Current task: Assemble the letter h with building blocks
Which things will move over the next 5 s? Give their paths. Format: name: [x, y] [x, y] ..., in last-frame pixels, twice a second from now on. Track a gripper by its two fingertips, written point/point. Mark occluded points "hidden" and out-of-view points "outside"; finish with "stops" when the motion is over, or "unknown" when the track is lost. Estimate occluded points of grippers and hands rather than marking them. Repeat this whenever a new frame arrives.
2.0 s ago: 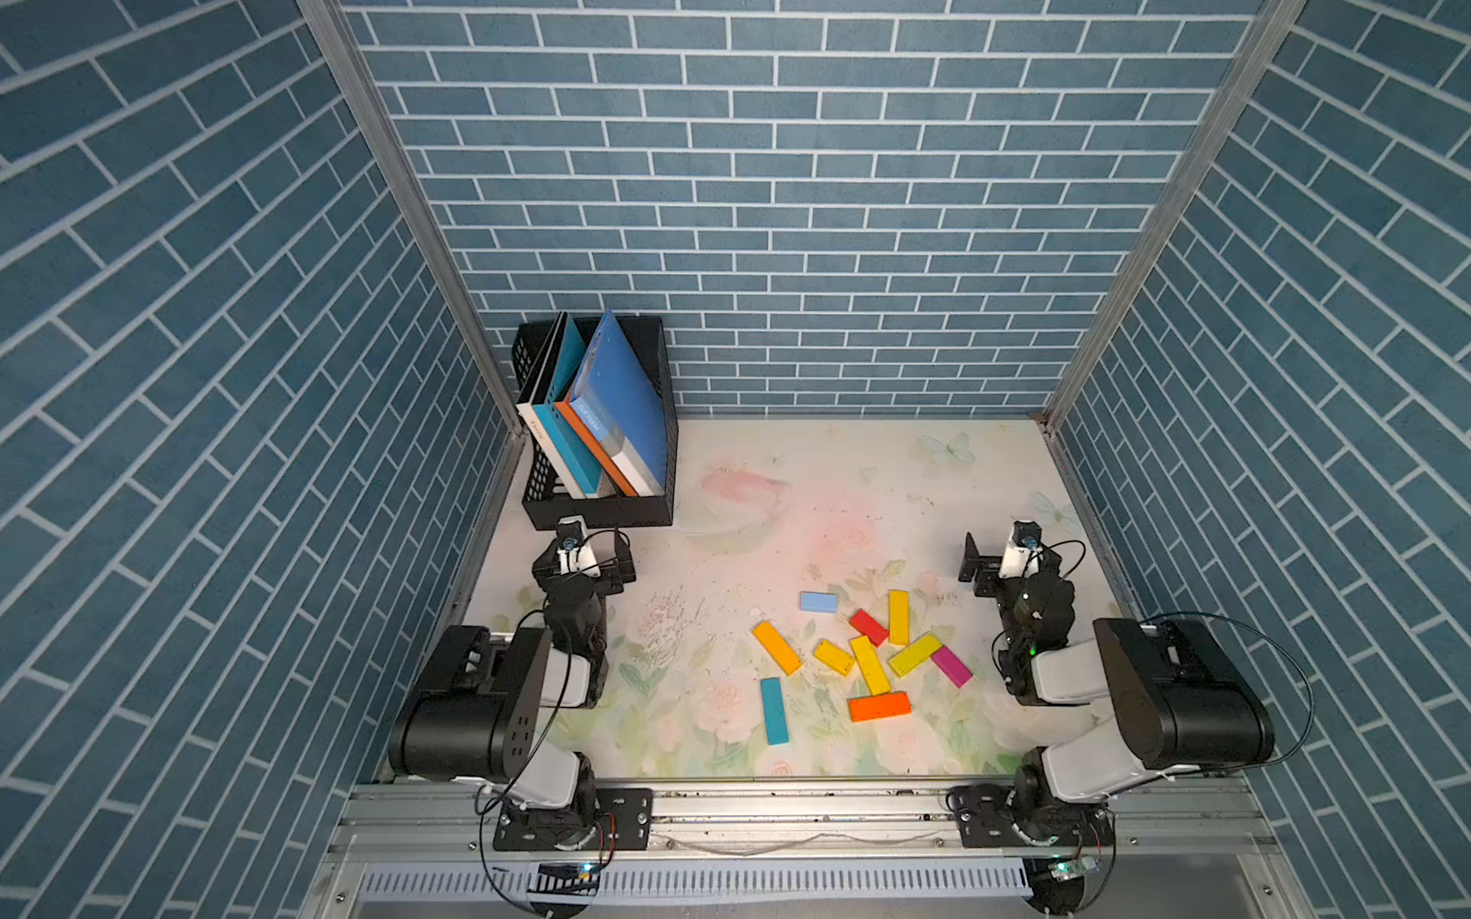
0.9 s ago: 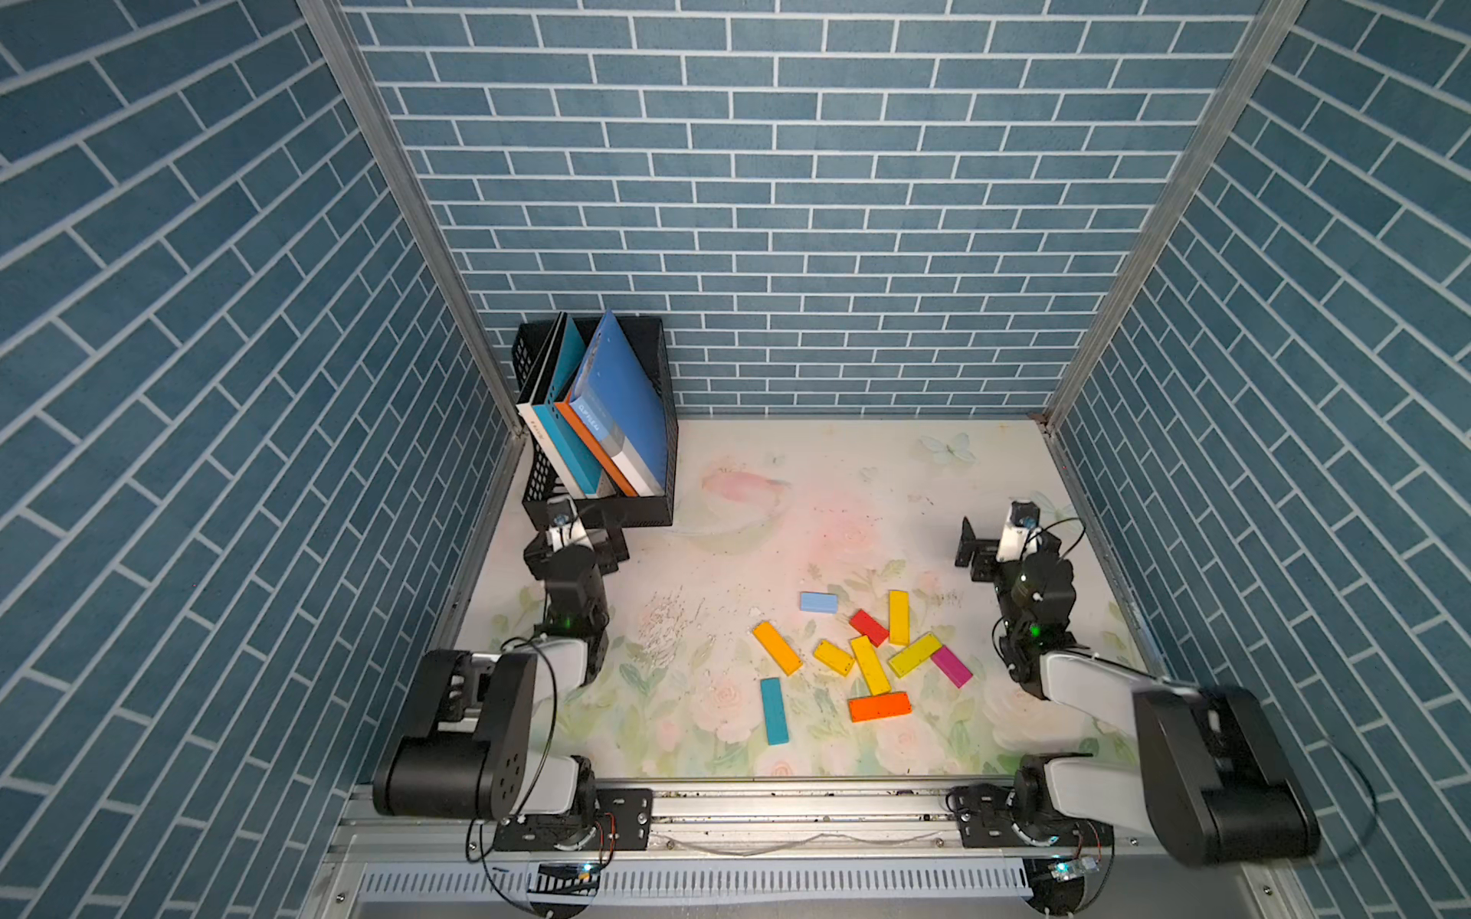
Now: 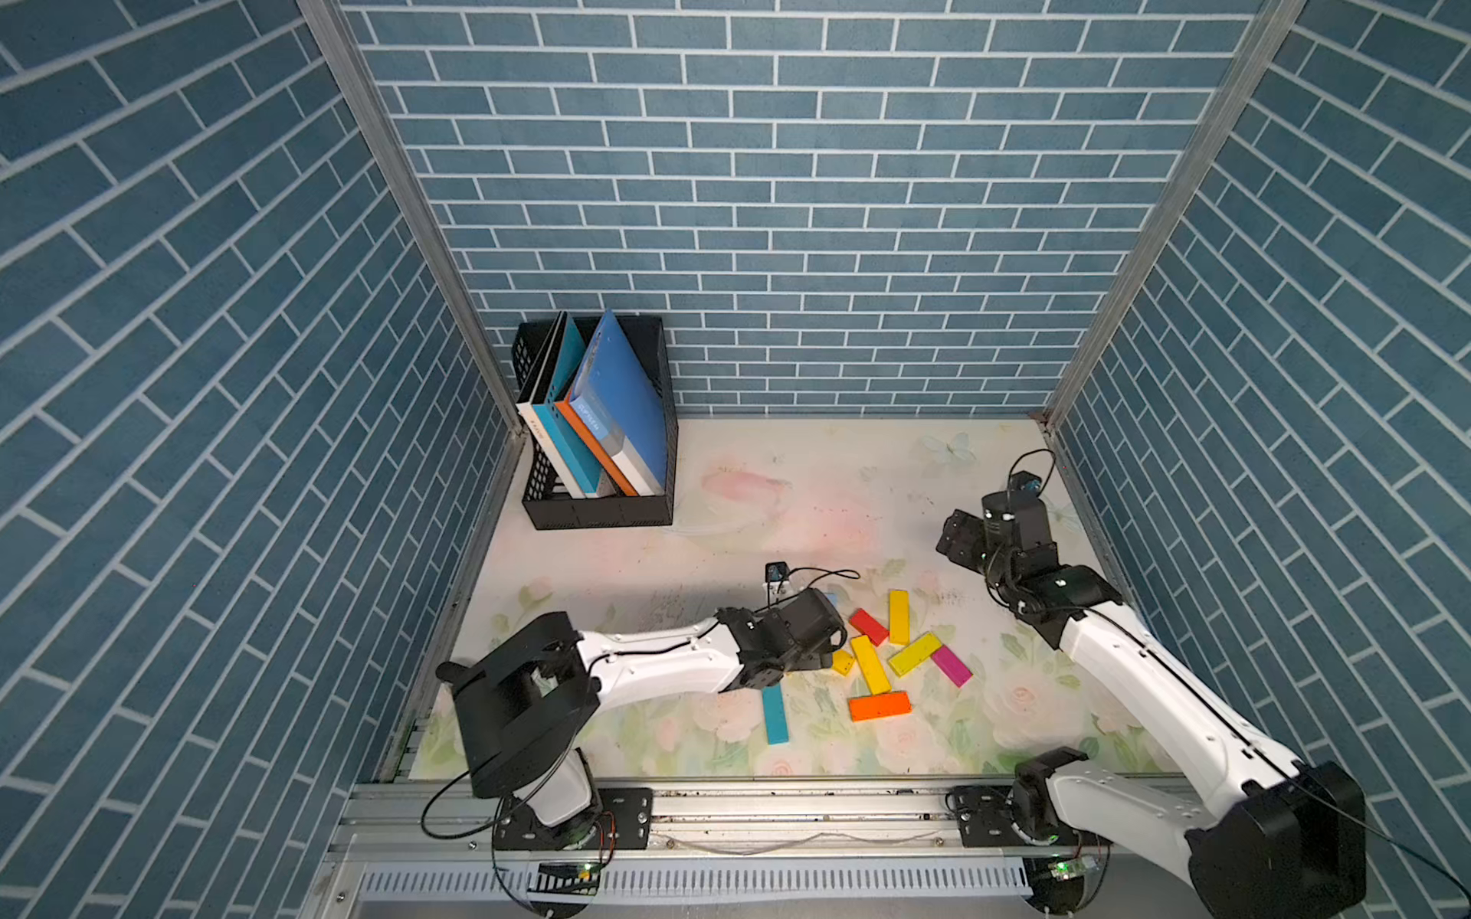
robot's left gripper: [774, 642]/[822, 639] [762, 652]/[809, 641] [760, 658]/[797, 648] [760, 642]/[777, 638] [741, 589]/[757, 587] [738, 594]/[755, 593] stops
robot's right gripper: [947, 522]/[993, 541] [930, 554]/[973, 565] [929, 559]/[965, 568] [937, 563]/[950, 566] [936, 559]/[947, 561] [934, 560]/[947, 562] [929, 559]/[952, 564] [928, 558]/[952, 563] [928, 560]/[952, 565] [925, 551]/[949, 556] [919, 552]/[943, 557]

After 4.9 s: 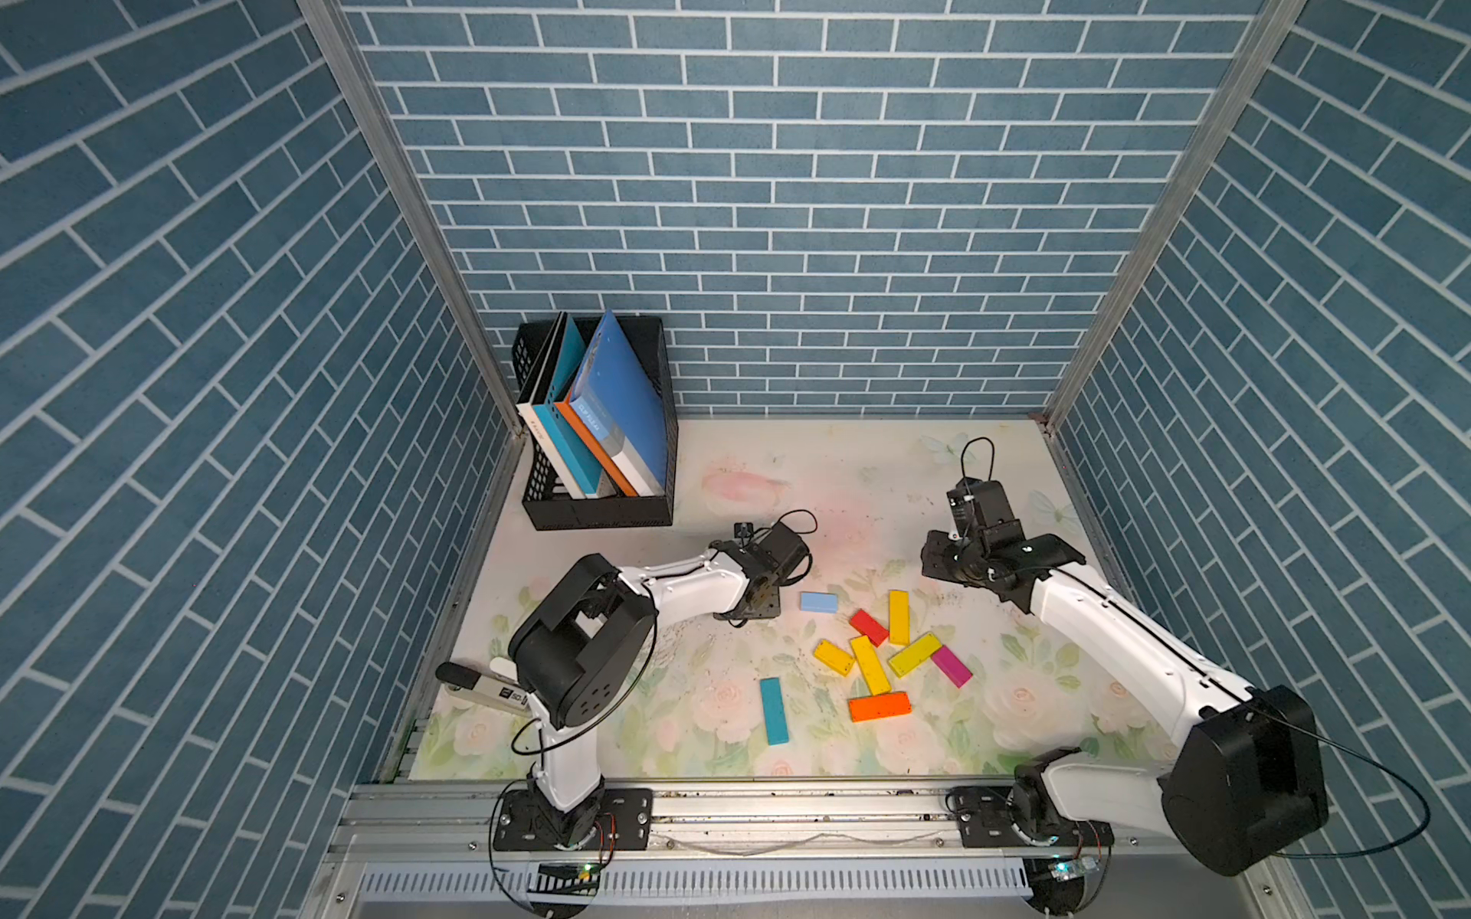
robot's left gripper: [732, 602]/[758, 601] [733, 526]/[774, 521] [695, 466]/[736, 454] [670, 520]/[712, 509] [637, 545]/[678, 531] [640, 561]/[680, 549] [641, 565]/[679, 554] [638, 567]/[676, 556] stops
robot's right gripper: [921, 553]/[945, 558] [900, 576]/[932, 580] [916, 622]/[955, 635] [860, 625]/[900, 631] [799, 588]/[843, 590] [800, 598]/[838, 598] [801, 605]/[833, 605] [748, 619]/[781, 618] [734, 628]/[774, 627] stops

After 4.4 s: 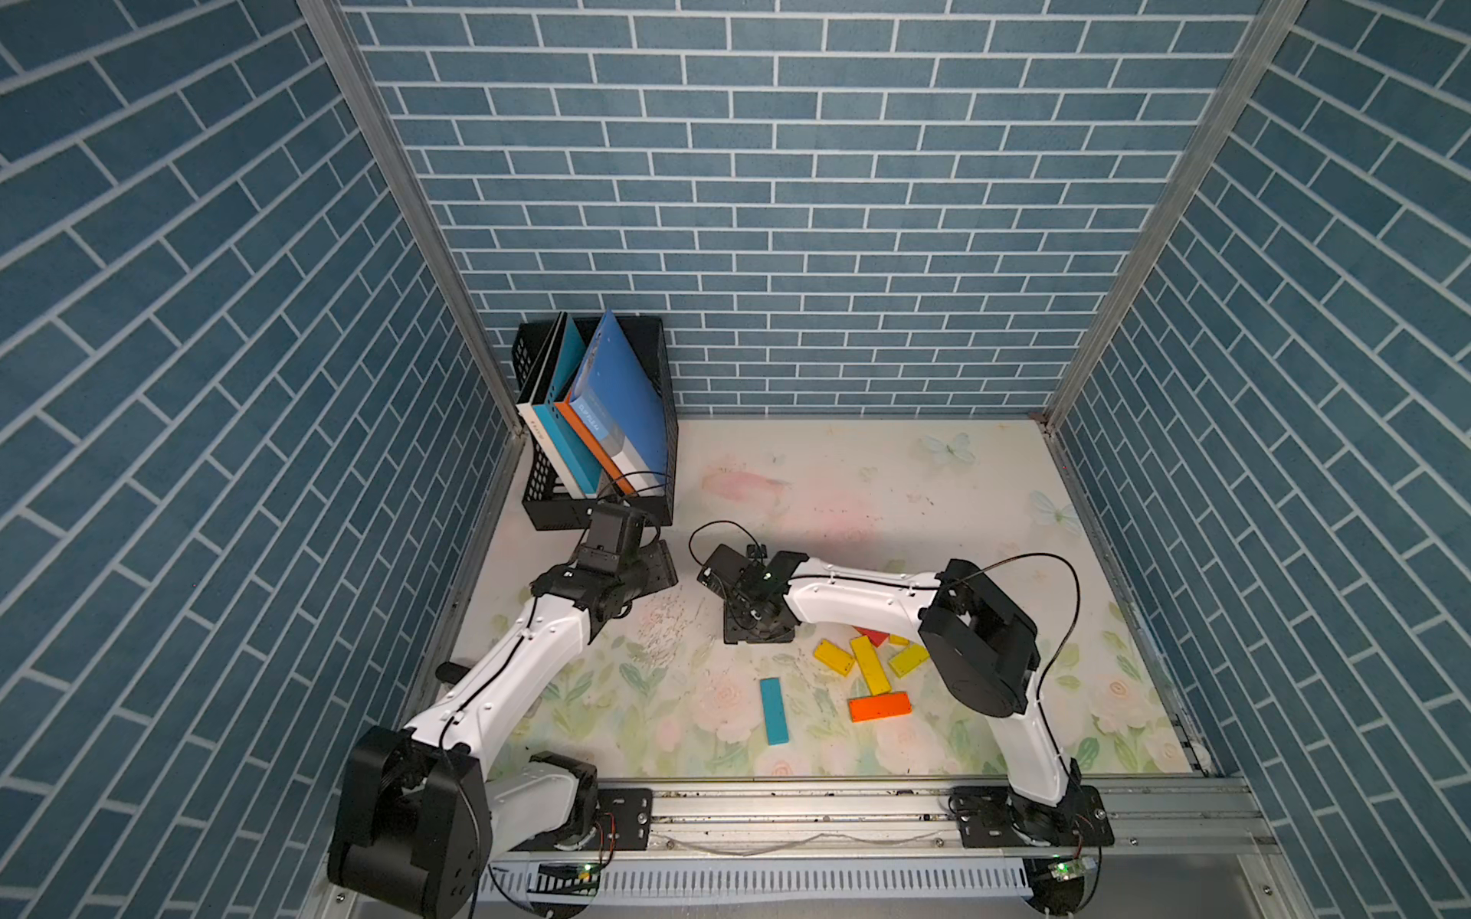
robot's left gripper: [634, 572]/[670, 560] [635, 575]/[671, 563] [637, 575]/[673, 564] [641, 585]/[675, 573] [652, 599]/[684, 587] stops
robot's right gripper: [733, 630]/[766, 629] [733, 624]/[767, 624] [734, 622]/[767, 624] [721, 618]/[773, 619] [810, 571]/[867, 580] [940, 645]/[987, 674] [928, 648]/[973, 680] [930, 650]/[978, 683] [921, 670]/[968, 698] [932, 656]/[978, 686] [936, 650]/[979, 681]

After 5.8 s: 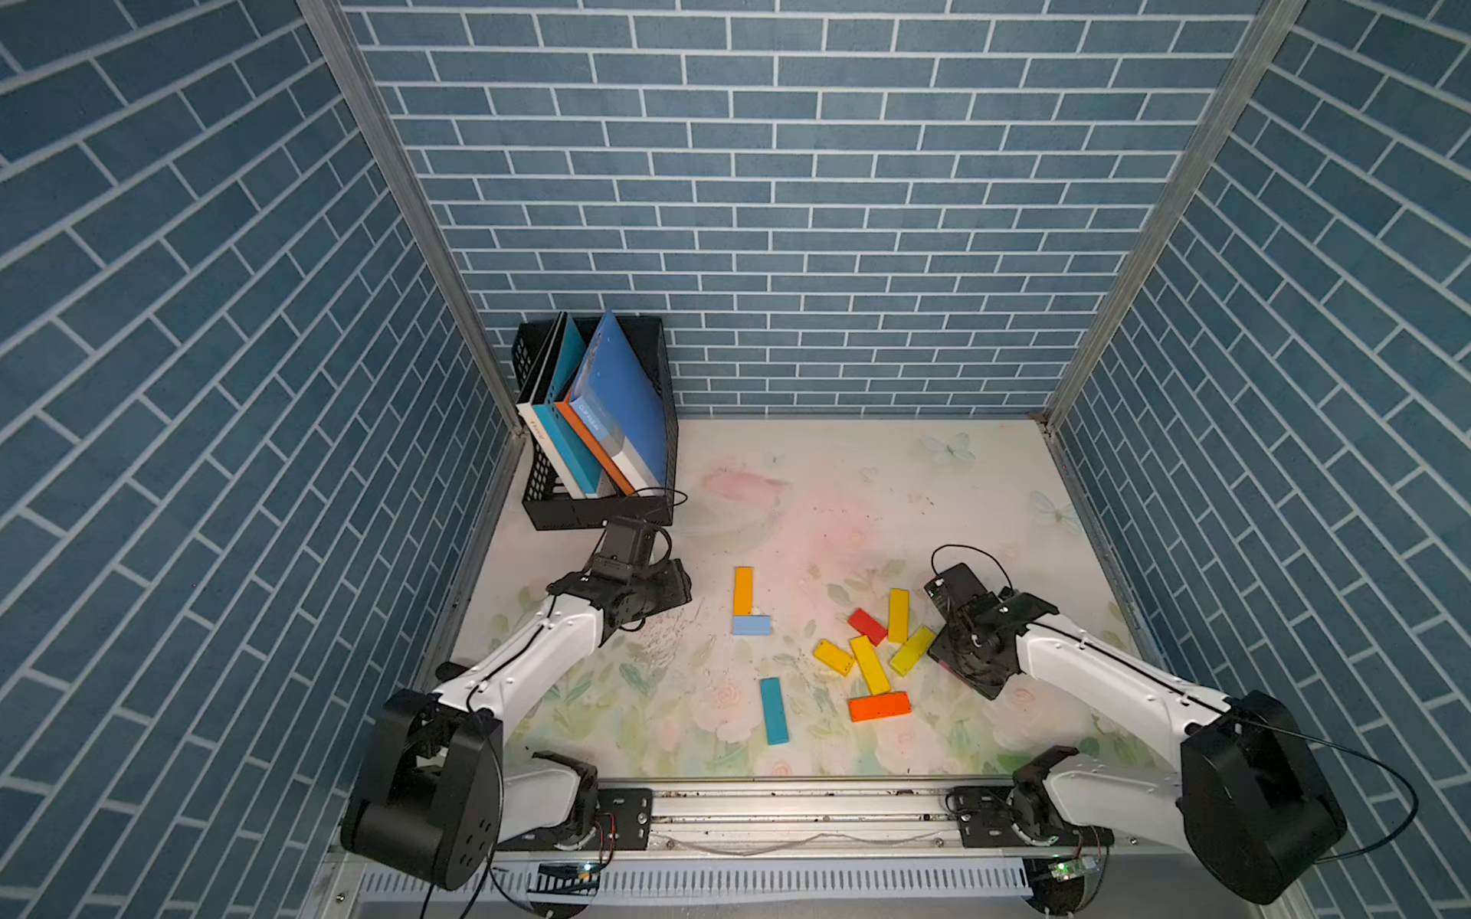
robot's left gripper: [659, 593]/[691, 582] [648, 587]/[678, 573] [646, 589]/[676, 575] [646, 597]/[676, 583] [647, 600]/[676, 586] [648, 604]/[678, 590] [658, 610]/[688, 598] [667, 613]/[696, 601] [673, 618]/[702, 607] [674, 618]/[704, 608] [721, 651]/[762, 655]
robot's right gripper: [943, 654]/[977, 677] [801, 592]/[836, 595] [781, 608]/[814, 607] [776, 617]/[810, 614] [780, 622]/[815, 620] [781, 602]/[827, 609] [779, 607]/[821, 619] [770, 611]/[810, 622] [765, 613]/[804, 624] [770, 608]/[811, 619] [806, 619]/[850, 621]

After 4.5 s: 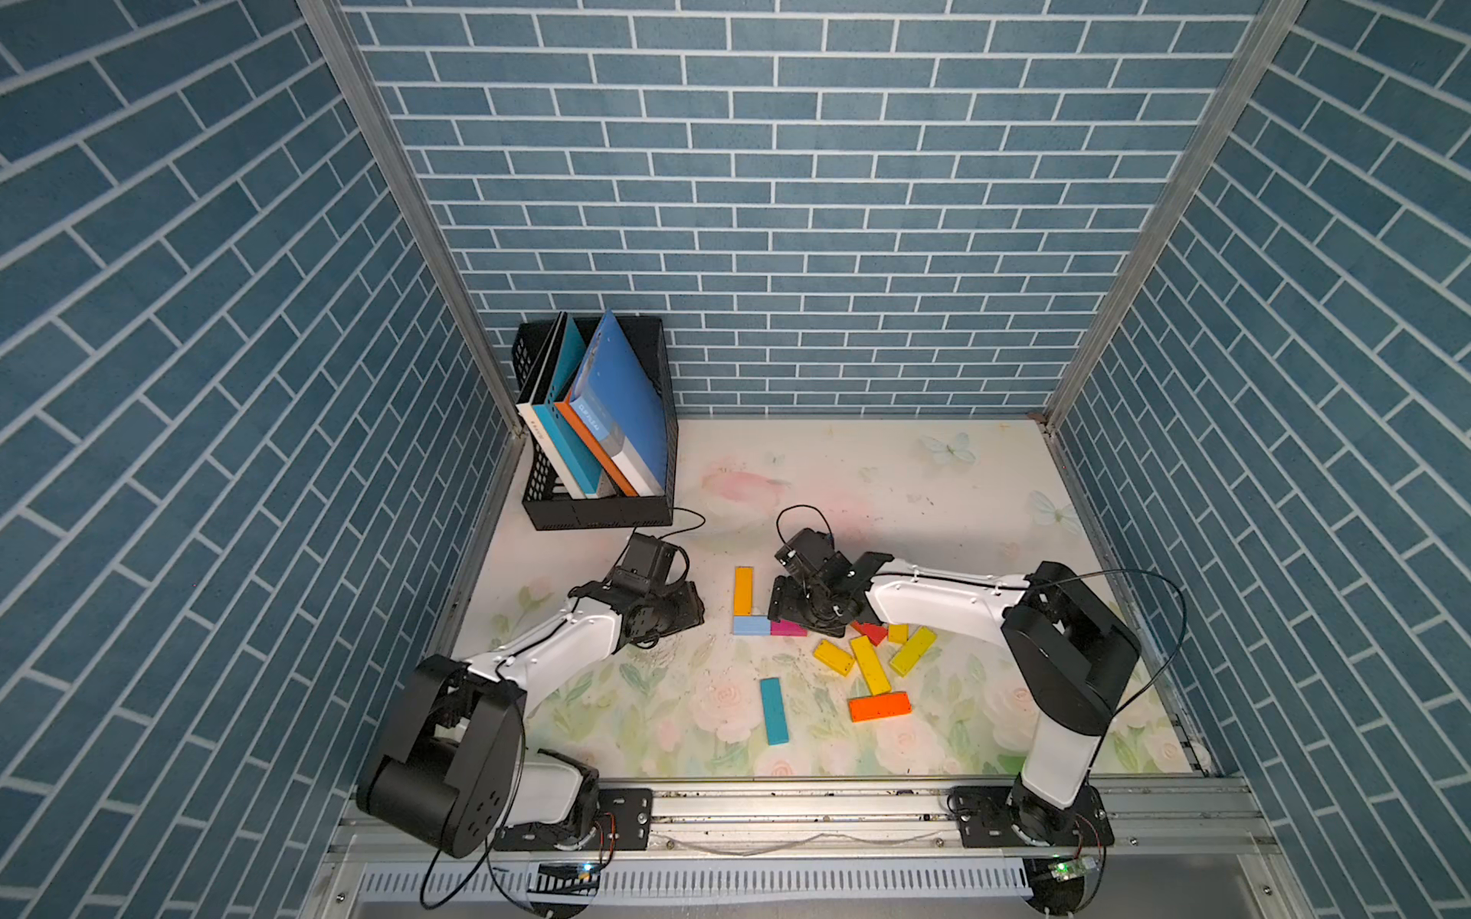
long teal block: [775, 710] [775, 710] [768, 710] [750, 712] [733, 722] [732, 719] [736, 693] [738, 678] stops
robot's left gripper: [674, 618]/[704, 608] [721, 651]/[762, 655] [747, 693]/[785, 702] [721, 689]/[759, 695] [722, 691]/[742, 695] [723, 702]/[760, 711] [724, 706]/[742, 710] [721, 674]/[756, 676] stops
robot's right gripper: [770, 608]/[811, 619] [805, 619]/[850, 621] [824, 646]/[868, 640] [810, 651]/[847, 641] [815, 643]/[850, 636] [823, 645]/[859, 639] [825, 645]/[861, 641] [827, 638]/[862, 637] [825, 632]/[860, 631] [817, 615]/[853, 615] [827, 618]/[863, 620]

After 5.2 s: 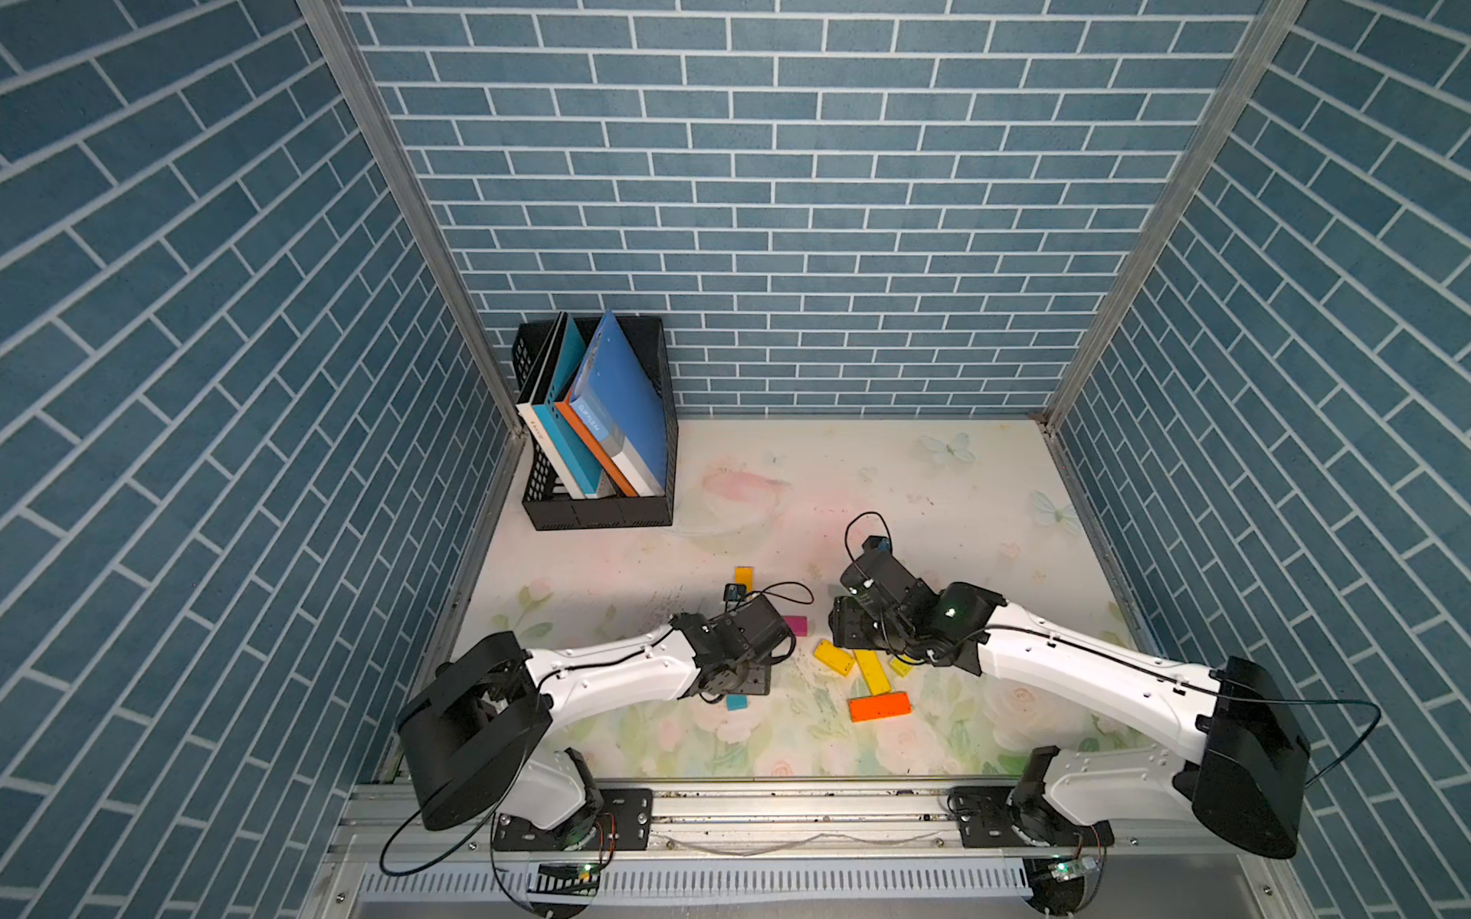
robot's left gripper: [722, 670]/[761, 672] [740, 664]/[758, 665] [731, 659]/[770, 659] [737, 656]/[755, 656] [728, 654]/[758, 654] [731, 654]/[755, 654] [734, 654]/[753, 654] [734, 653]/[753, 653] [727, 651]/[758, 650] [732, 624]/[775, 623] [707, 590]/[753, 585]
robot's right gripper: [830, 620]/[866, 621] [844, 620]/[878, 623] [851, 624]/[885, 628] [852, 625]/[887, 629] [853, 626]/[888, 630] [854, 626]/[888, 630] [855, 630]/[890, 633] [856, 631]/[890, 634] [855, 631]/[890, 635] [870, 654]/[908, 659] [870, 679]/[907, 680]

